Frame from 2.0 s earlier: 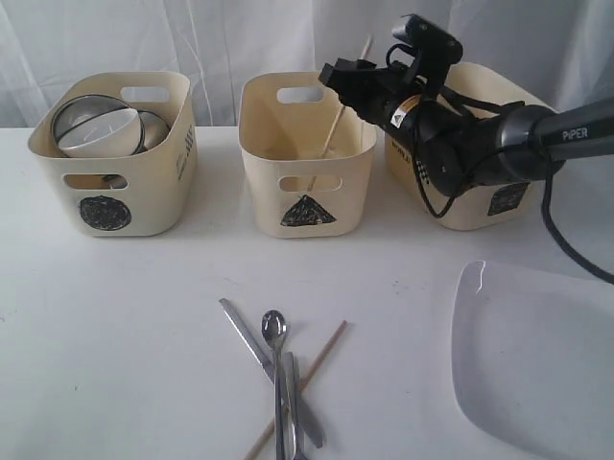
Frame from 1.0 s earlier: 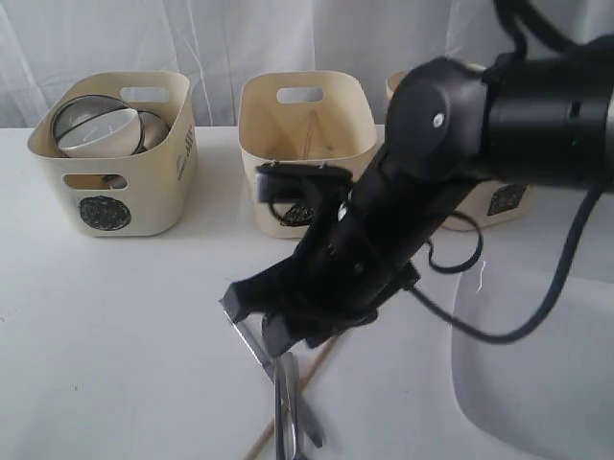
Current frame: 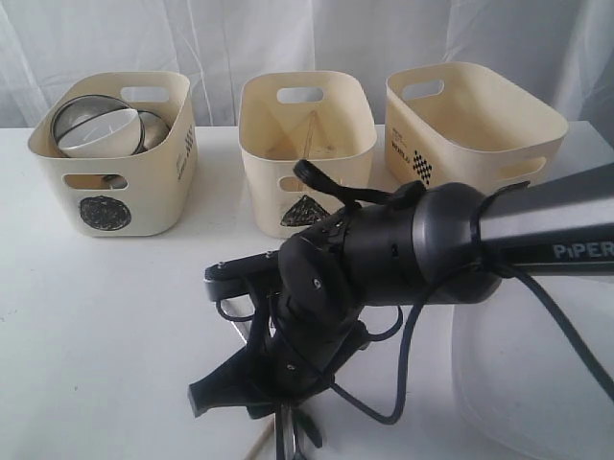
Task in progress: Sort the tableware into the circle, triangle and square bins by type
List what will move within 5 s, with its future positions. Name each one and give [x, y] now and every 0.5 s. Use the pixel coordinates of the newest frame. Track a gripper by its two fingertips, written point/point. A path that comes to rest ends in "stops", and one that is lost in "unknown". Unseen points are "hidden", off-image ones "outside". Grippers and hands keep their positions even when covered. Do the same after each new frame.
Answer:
wooden chopstick: [307, 153] [307, 153] [307, 153] [307, 153] [307, 153] hidden hidden [307, 153] [307, 153] [319, 170] [319, 170]
metal spoon: [277, 378] [273, 375] [257, 365] [257, 346] [253, 262] [259, 148] [295, 117] [331, 85] [298, 167] [292, 167] [292, 167]
metal fork: [291, 429] [286, 428] [277, 419] [288, 412] [305, 415] stops
metal table knife: [273, 374] [273, 374] [269, 376] [261, 383] [269, 384] stops
robot's right gripper: [244, 412]/[281, 397] [248, 400]/[284, 387] [248, 387]/[271, 377] [265, 380]/[269, 378] [256, 328]/[260, 326] [339, 80]/[344, 79] outside [340, 46]/[343, 46] [324, 58]/[353, 57] [398, 108]/[398, 108] [296, 373]/[296, 373]

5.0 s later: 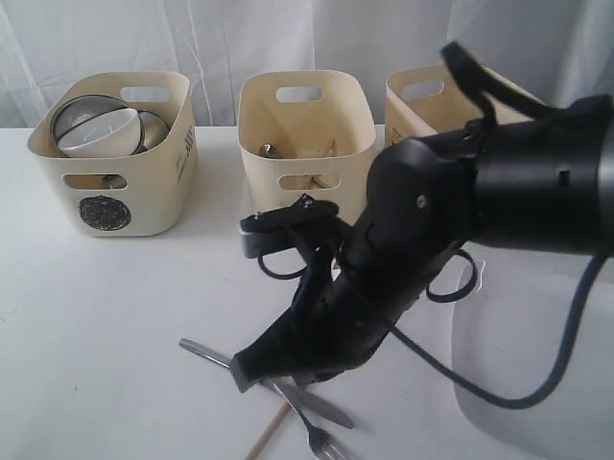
metal fork: [303, 414] [303, 414] [303, 414] [304, 411] [294, 384] [301, 292] [326, 166] [339, 76] [310, 133] [304, 165] hidden
metal table knife: [269, 384] [269, 384] [269, 384] [270, 379] [258, 344] [275, 254] [316, 138] [341, 58] [304, 121] [297, 162] hidden
robot's right gripper: [296, 373]/[296, 373] [257, 402]/[286, 375] [251, 388]/[277, 365] [255, 386]/[274, 369] [248, 355]/[258, 346] [244, 343]/[254, 334] [291, 164]/[303, 159] [325, 10]/[337, 7] [307, 49]/[327, 45] [299, 74]/[322, 70] [283, 297]/[309, 293]

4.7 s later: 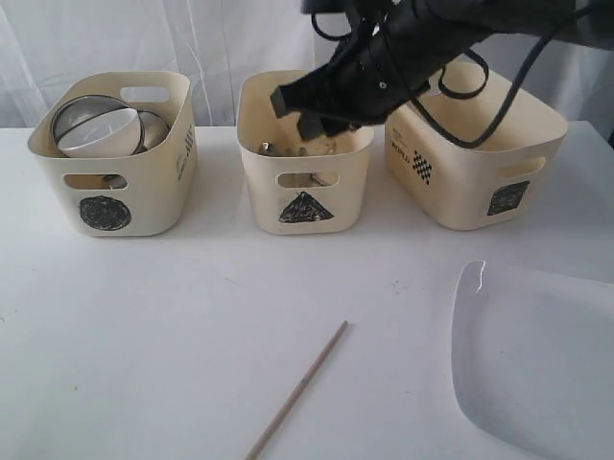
wooden chopstick: [296, 394] [296, 394] [296, 394] [296, 394] [296, 394] [296, 394] [296, 394] [305, 405] [270, 395] [222, 379] [224, 304]
robot's right gripper: [299, 140]/[323, 137] [233, 428]/[264, 412] [261, 370]/[287, 350] [327, 331]/[355, 313] [268, 310]/[312, 330] [258, 295]/[293, 324] [286, 348]/[325, 375] [302, 383]/[338, 409] [326, 402]/[331, 405] [250, 336]/[255, 340] [225, 251]/[231, 253]

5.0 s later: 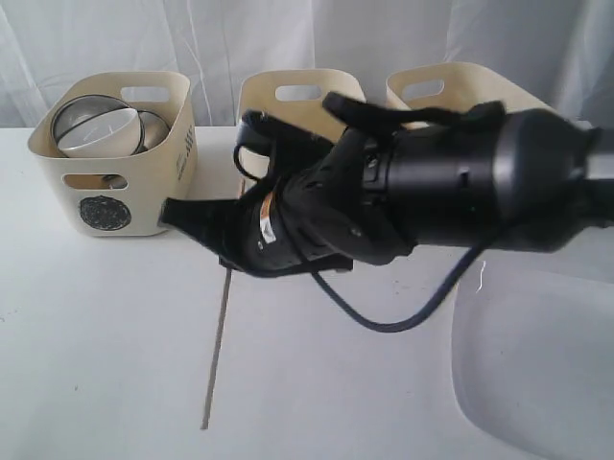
wooden chopstick: [224, 304] [262, 230] [300, 156] [312, 111] [289, 115] [281, 119] stops
white square plate: [558, 362] [558, 362] [558, 362] [558, 362] [558, 362] [558, 362] [558, 362] [558, 358] [556, 352] [510, 346] [435, 342]
robot's right gripper: [225, 251]/[231, 253] [284, 47]/[290, 50] [359, 12]/[362, 15] [331, 24]/[355, 40] [387, 24]/[396, 27] outside outside [596, 290]/outside [601, 288]/outside [595, 304]/outside [543, 322]/[552, 325]

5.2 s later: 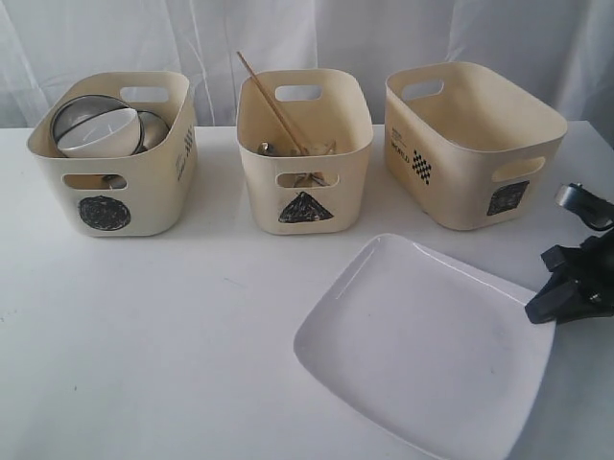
white square plate: [428, 347] [424, 353] [408, 356] [404, 275] [410, 185] [447, 88] [508, 6] [516, 53] [523, 65] [496, 93] [476, 105]
robot's right gripper: [536, 319]/[543, 321] [519, 333]/[535, 340] [511, 343]/[516, 346] [507, 253]/[509, 254] [525, 157]/[527, 159] [545, 16]/[547, 17] outside [609, 17]/[612, 18] [601, 9]/[604, 8] [565, 53]/[568, 52] [511, 90]/[535, 90]

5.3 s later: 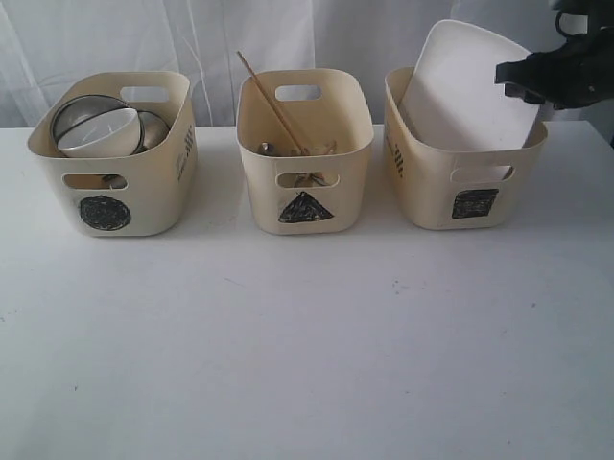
white square plate: [467, 105] [479, 106] stops
robot's right gripper: [508, 85]/[537, 86] outside outside outside [572, 276]/[572, 276] outside outside stops

